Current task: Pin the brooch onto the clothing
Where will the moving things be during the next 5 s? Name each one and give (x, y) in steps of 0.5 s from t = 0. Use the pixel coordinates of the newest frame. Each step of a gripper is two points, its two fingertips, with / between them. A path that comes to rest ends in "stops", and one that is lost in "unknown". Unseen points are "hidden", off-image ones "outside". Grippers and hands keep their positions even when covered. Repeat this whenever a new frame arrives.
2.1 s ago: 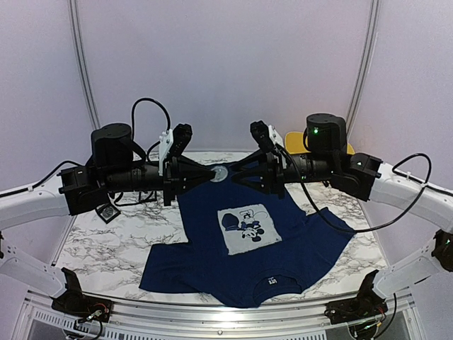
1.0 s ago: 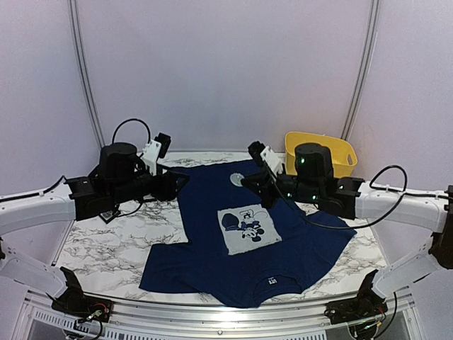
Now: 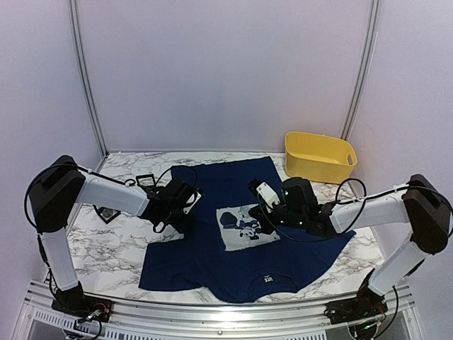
round blue-grey brooch: (245, 211) (233, 210) (235, 211) (237, 212) (237, 213) (235, 224) (226, 238) (222, 242) (221, 246) (220, 250) (219, 251)
robot's left gripper: (181, 214)/(190, 222) (199, 234)/(205, 249) (209, 245)/(214, 262) (215, 250)/(216, 253) (216, 248)/(219, 256) (216, 255)/(216, 255) (215, 254)/(215, 254) (215, 254)/(215, 254) (215, 252)/(215, 252) (210, 249)/(212, 256) (207, 247)/(209, 256)
robot's right gripper: (250, 212)/(250, 212) (238, 212)/(238, 212) (242, 212)/(242, 212) (241, 213)/(241, 213) (241, 216)/(242, 215) (240, 225)/(240, 224) (230, 240)/(230, 239) (225, 244)/(225, 244) (224, 248)/(224, 247) (224, 252)/(224, 251) (223, 253)/(223, 252)

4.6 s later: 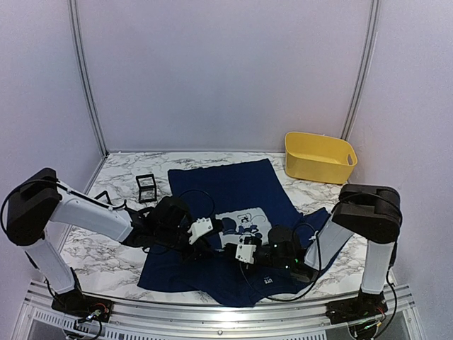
robot's right gripper: (224, 252)/(224, 252) (223, 253)/(223, 252) (222, 254)/(222, 254) (222, 254)/(222, 254) (223, 252)/(224, 248) (228, 261)/(229, 252) (229, 252)/(229, 251) (228, 256)/(232, 237) (222, 256)/(222, 246) (221, 255)/(221, 247) (221, 253)/(221, 248)

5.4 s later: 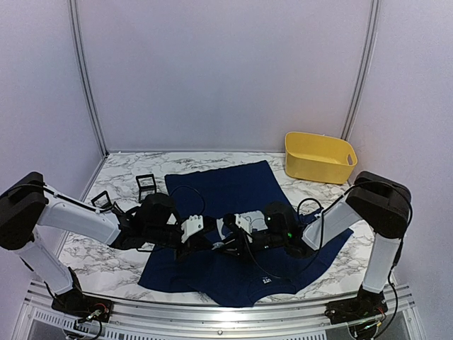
robot's left gripper: (212, 247)/(212, 247) (210, 246)/(210, 246) (210, 243)/(210, 243) (210, 244)/(210, 244) (211, 246)/(211, 246) (210, 246)/(210, 246) (209, 244)/(209, 244) (210, 242)/(210, 242) (211, 243)/(211, 243) (209, 246)/(209, 246) (206, 251)/(205, 270)
robot's right gripper: (218, 249)/(219, 245) (217, 246)/(218, 243) (216, 243)/(217, 242) (218, 245)/(219, 241) (217, 247)/(219, 242) (215, 246)/(216, 241) (215, 243)/(216, 240) (217, 242)/(218, 240) (218, 243)/(219, 239) (227, 226)/(229, 218) (238, 217)/(245, 209)

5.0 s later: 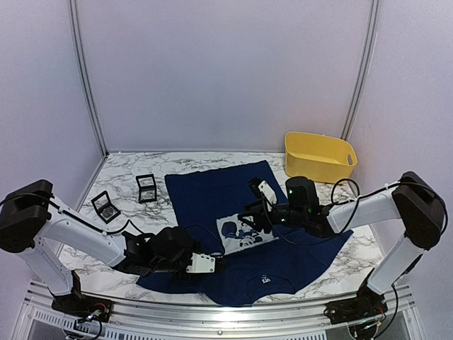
navy T-shirt: (240, 239) (240, 239) (241, 238) (241, 228) stops
round blue-grey brooch: (215, 254) (215, 257) (215, 253) (215, 242) stops
robot's left gripper: (206, 250)/(205, 271) (192, 214)/(200, 233) (183, 195)/(193, 200) (182, 184)/(195, 191) (141, 178)/(163, 181) (97, 213)/(118, 206) (100, 213)/(116, 207) (101, 211)/(116, 205) (106, 209)/(115, 205) (107, 208)/(116, 204) (136, 198)/(146, 198)
robot's right gripper: (239, 217)/(246, 209) (265, 192)/(267, 191) (267, 190)/(267, 190) (264, 179)/(264, 179) (243, 166)/(246, 164) (235, 186)/(248, 177) (236, 187)/(249, 177) (237, 189)/(250, 179) (238, 191)/(250, 181) (238, 189)/(250, 179) (239, 178)/(251, 172)

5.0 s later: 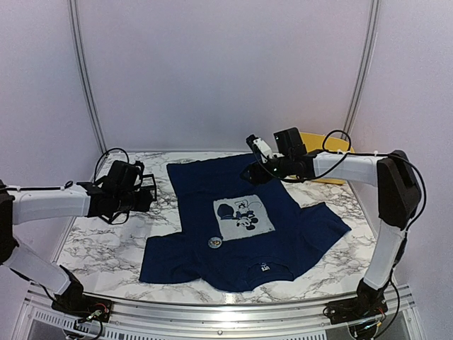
round dark brooch with white back: hidden (200, 208) (210, 205) (213, 207) (232, 180) (240, 150) (237, 150) (236, 150) (231, 154) (221, 156) (221, 156)
robot's left gripper: (140, 198)/(150, 198) (195, 202)/(203, 212) (203, 202)/(210, 213) (202, 201)/(209, 212) (198, 180)/(215, 201) (198, 153)/(217, 161) (216, 155)/(229, 157) (232, 156)/(232, 156) (226, 158)/(226, 158) (217, 162)/(217, 162) (217, 162)/(217, 162)
robot's right gripper: (240, 177)/(252, 171) (220, 180)/(227, 179) (208, 200)/(212, 202) (207, 207)/(207, 207) (236, 184)/(236, 184) (246, 153)/(246, 153) (241, 155)/(241, 155) (241, 156)/(241, 156) (235, 164)/(248, 141) (241, 144)/(242, 120) (230, 158)/(228, 152)

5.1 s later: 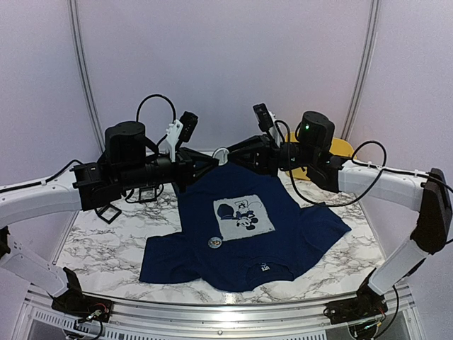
round dark brooch with white back: (221, 157) (221, 157) (219, 154) (219, 156) (220, 158) (221, 161) (221, 162) (221, 163) (220, 164) (221, 167) (222, 169)
robot's left gripper: (217, 162)/(217, 162) (217, 162)/(217, 162) (216, 162)/(216, 162) (216, 163)/(216, 163) (218, 170)/(218, 170) (216, 169)/(216, 169) (218, 168)/(218, 168) (214, 165)/(218, 170) (211, 162)/(216, 167) (218, 170)/(218, 170) (219, 171)/(219, 171)
robot's right gripper: (228, 158)/(227, 153) (224, 159)/(224, 159) (222, 157)/(222, 157) (217, 159)/(217, 156) (225, 177)/(222, 157) (234, 169)/(232, 160) (229, 165)/(228, 162) (228, 165)/(227, 165) (227, 167)/(227, 166) (228, 169)/(228, 169) (228, 169)/(226, 161)

